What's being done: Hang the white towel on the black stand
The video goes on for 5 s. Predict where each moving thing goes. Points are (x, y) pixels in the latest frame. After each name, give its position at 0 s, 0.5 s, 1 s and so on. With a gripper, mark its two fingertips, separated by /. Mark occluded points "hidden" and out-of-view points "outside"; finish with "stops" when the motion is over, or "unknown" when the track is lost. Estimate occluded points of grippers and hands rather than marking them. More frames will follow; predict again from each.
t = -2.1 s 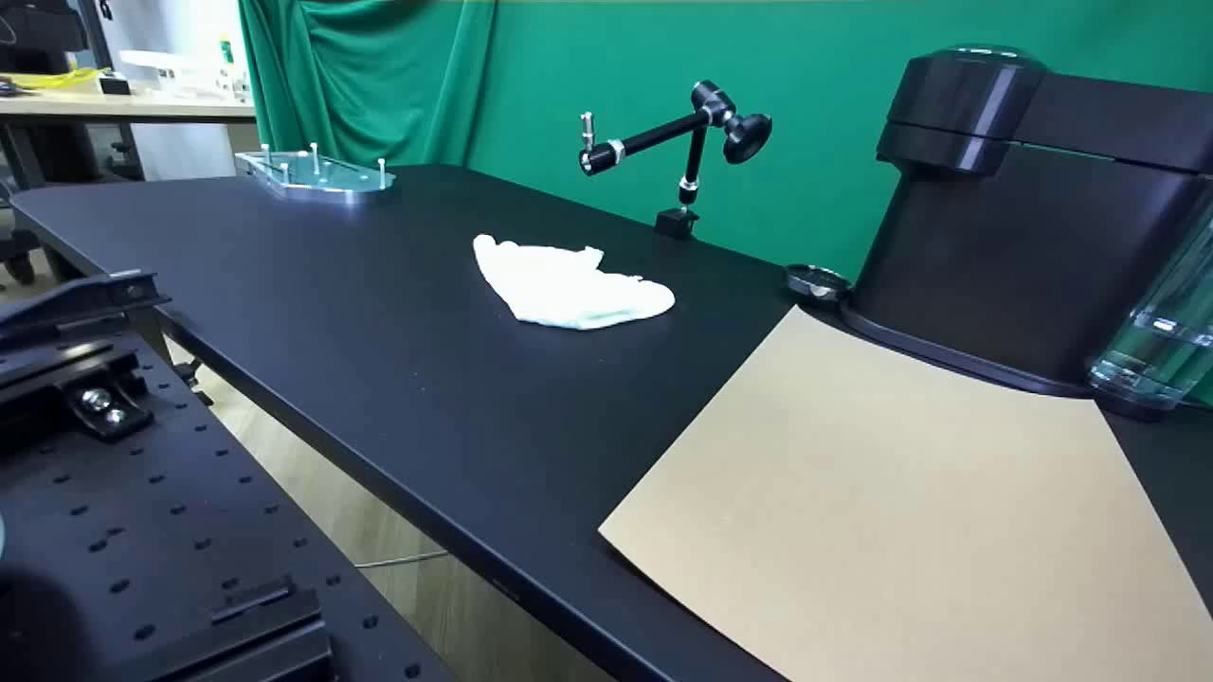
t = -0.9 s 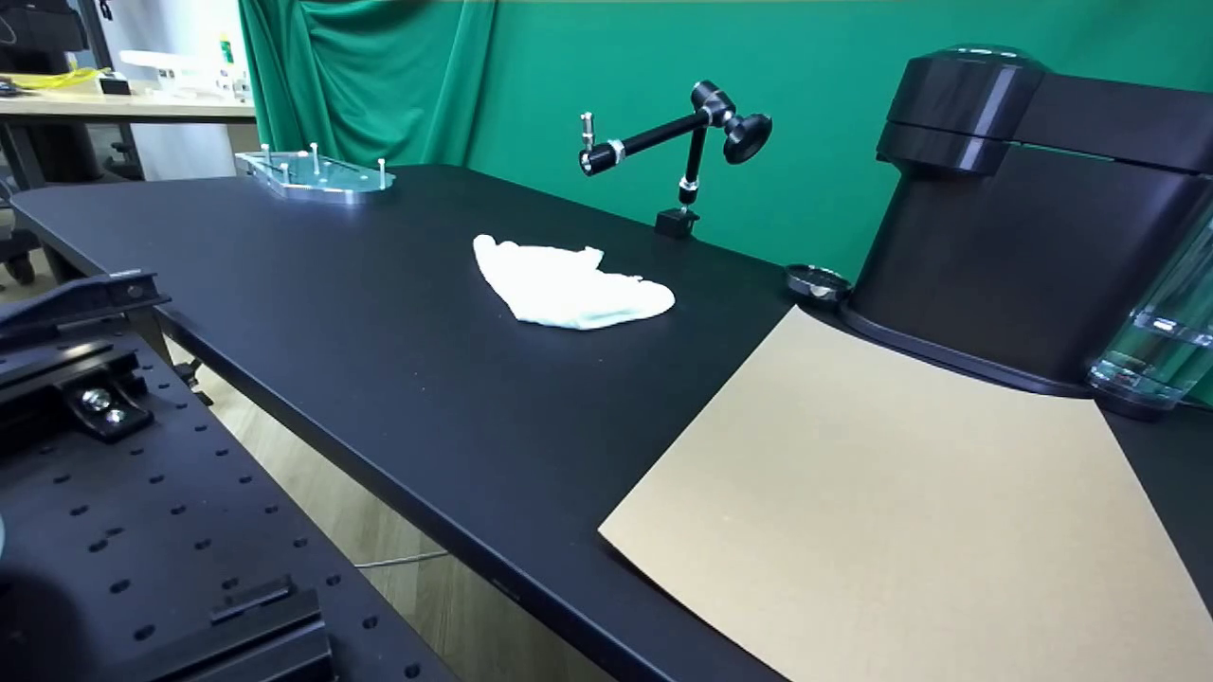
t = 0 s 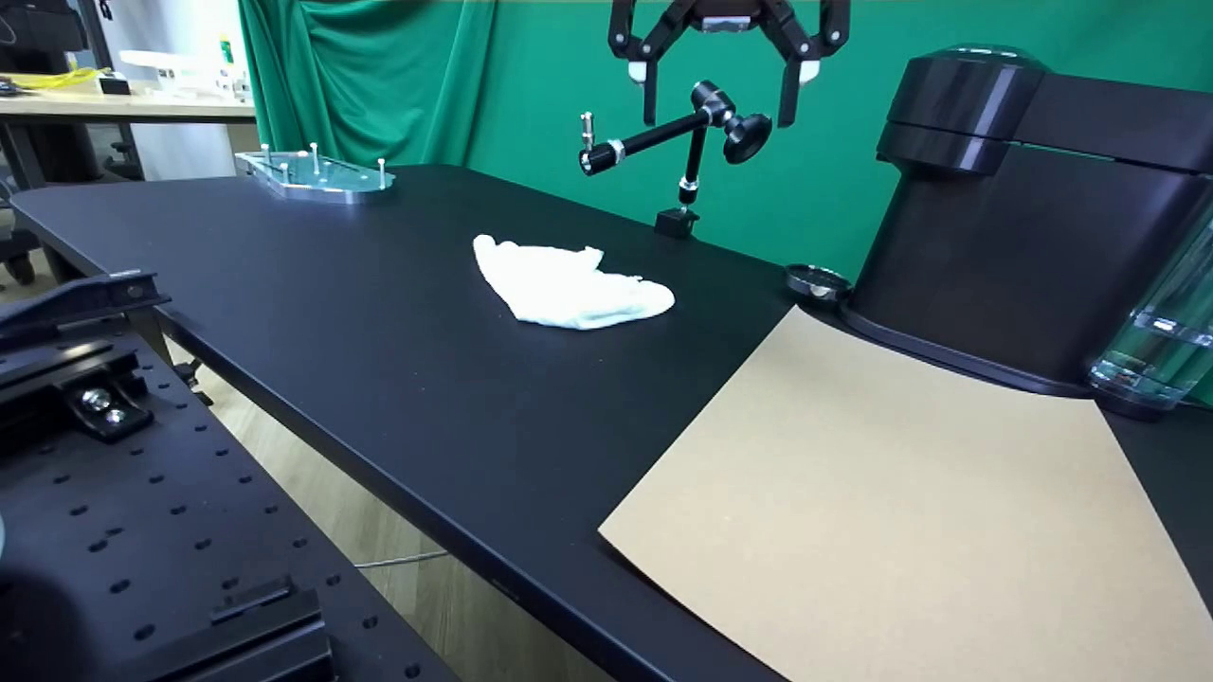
white towel: (565, 286) (565, 286) (565, 286) (565, 286) (565, 286) (565, 286) (566, 285) (569, 284) (572, 271) (577, 228) (581, 186)
gripper: (784, 123)/(659, 122) (763, 137)/(647, 135) (759, 140)/(644, 138) (702, 213)/(605, 213) (674, 250)/(590, 253) (644, 285)/(586, 285) (614, 309)/(599, 308) (604, 293)/(603, 293) (614, 254)/(613, 254) (625, 146)/(624, 146) (613, 44)/(612, 44)

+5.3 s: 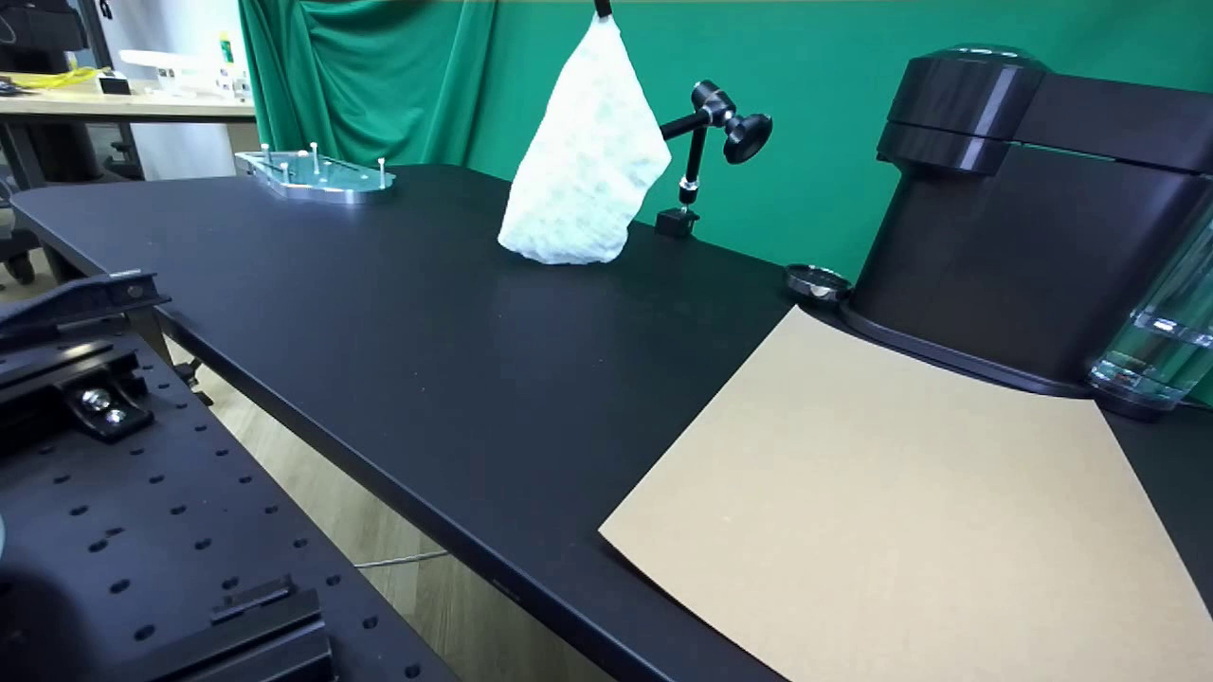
white towel: (584, 163) (586, 152) (588, 161) (593, 166) (603, 167) (618, 165) (623, 173) (616, 182) stops
gripper: (606, 13)/(605, 13) (598, 10)/(597, 10) (616, 50)/(616, 50) (651, 62)/(651, 62) (679, 63)/(679, 63) (709, 74)/(709, 75) (722, 105)/(721, 106) (727, 128)/(714, 131) (738, 128)/(682, 140) (696, 130)/(611, 137) (637, 124)/(553, 110)

